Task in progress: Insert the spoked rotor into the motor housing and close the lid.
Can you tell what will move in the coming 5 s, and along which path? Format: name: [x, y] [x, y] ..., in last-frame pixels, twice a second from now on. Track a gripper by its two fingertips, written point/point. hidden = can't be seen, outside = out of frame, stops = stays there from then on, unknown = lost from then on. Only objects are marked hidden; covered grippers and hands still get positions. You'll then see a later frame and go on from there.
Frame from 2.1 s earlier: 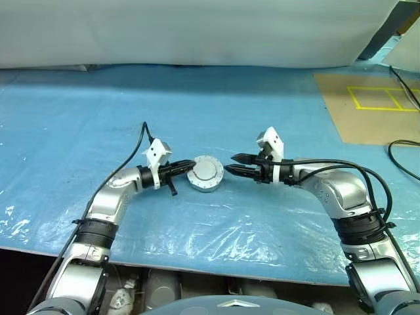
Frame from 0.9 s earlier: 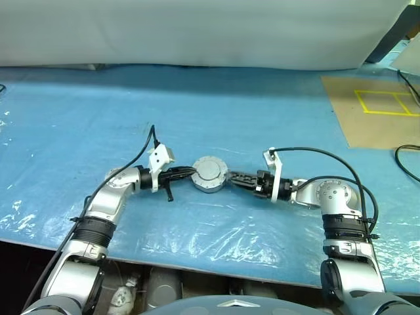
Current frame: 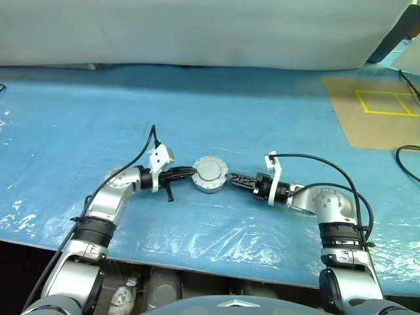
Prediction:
round silver lid: [210, 172] [209, 172] [207, 171] [204, 171] [202, 172] [200, 172] [202, 172] [205, 171] [204, 171] [202, 171] [199, 171]
silver motor housing: [210, 177] [210, 177] [207, 176] [204, 175] [202, 176] [201, 176] [203, 176] [205, 176] [204, 175] [202, 175] [199, 174]
left gripper: [198, 171]/[194, 173] [198, 170]/[194, 173] [194, 171]/[191, 173] [193, 140]/[188, 145] [182, 146]/[178, 151] [179, 152]/[175, 157] [185, 161]/[181, 164] [192, 169]/[188, 172] [191, 167]/[188, 170] [190, 164]/[187, 168] [188, 154]/[184, 159]
right gripper: [226, 175]/[228, 180] [220, 173]/[224, 178] [220, 170]/[223, 175] [217, 170]/[221, 175] [216, 170]/[220, 176] [213, 170]/[218, 176] [214, 170]/[218, 176] [215, 171]/[219, 175] [215, 170]/[219, 175] stops

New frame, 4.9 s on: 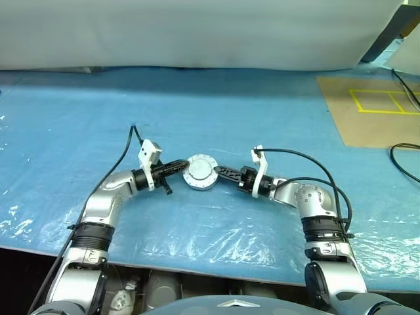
round silver lid: [201, 171] [199, 170] [200, 169] [201, 168] [202, 168] [203, 168] [203, 168] [204, 167] [203, 165] [200, 163] [199, 160]
silver motor housing: [201, 174] [200, 173] [200, 173] [201, 172] [202, 172] [203, 173] [203, 172] [204, 172] [203, 169] [200, 167] [199, 164]
left gripper: [190, 162]/[186, 166] [184, 148]/[180, 153] [178, 139]/[174, 146] [178, 138]/[174, 144] [181, 153]/[177, 158] [188, 166]/[184, 169] [190, 168]/[186, 171] [192, 169]/[188, 171] [192, 169]/[188, 172] [193, 170]/[188, 173] [190, 160]/[185, 163]

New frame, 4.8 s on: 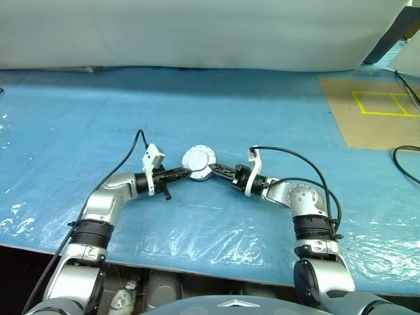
round silver lid: [199, 161] [198, 159] [197, 142] [196, 128] [199, 125] [198, 125] [192, 129] [194, 130] [187, 129] [146, 126] [124, 129]
silver motor housing: [199, 165] [198, 163] [197, 146] [196, 131] [199, 128] [198, 129] [192, 133] [194, 133] [187, 132] [147, 129] [126, 132]
left gripper: [193, 171]/[188, 173] [184, 143]/[180, 148] [168, 138]/[169, 146] [158, 135]/[165, 146] [177, 127]/[182, 141] [190, 122]/[192, 137] [198, 120]/[196, 133] [199, 121]/[196, 133] [191, 121]/[188, 133] [150, 119]/[149, 130] [131, 122]/[128, 131]
right gripper: [208, 165]/[213, 171] [209, 163]/[213, 169] [209, 147]/[212, 155] [208, 134]/[211, 142] [211, 132]/[213, 141] [209, 133]/[212, 141] [204, 136]/[207, 144] [205, 136]/[209, 144] [206, 138]/[210, 146] [209, 143]/[212, 152] [209, 148]/[213, 156]

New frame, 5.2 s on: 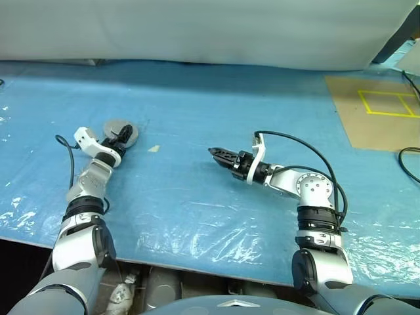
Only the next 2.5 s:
round silver lid: [121, 132] [112, 134] [114, 134] [107, 136] stops
silver motor housing: [122, 135] [113, 138] [115, 138] [108, 140] stops
left gripper: [130, 125]/[125, 132] [115, 128]/[119, 134] [137, 127]/[152, 128] [166, 138]/[183, 148] [170, 140]/[187, 150] [172, 136]/[188, 147]
right gripper: [208, 149]/[213, 157] [213, 148]/[219, 153] [231, 139]/[238, 140] [239, 143]/[250, 139] stops

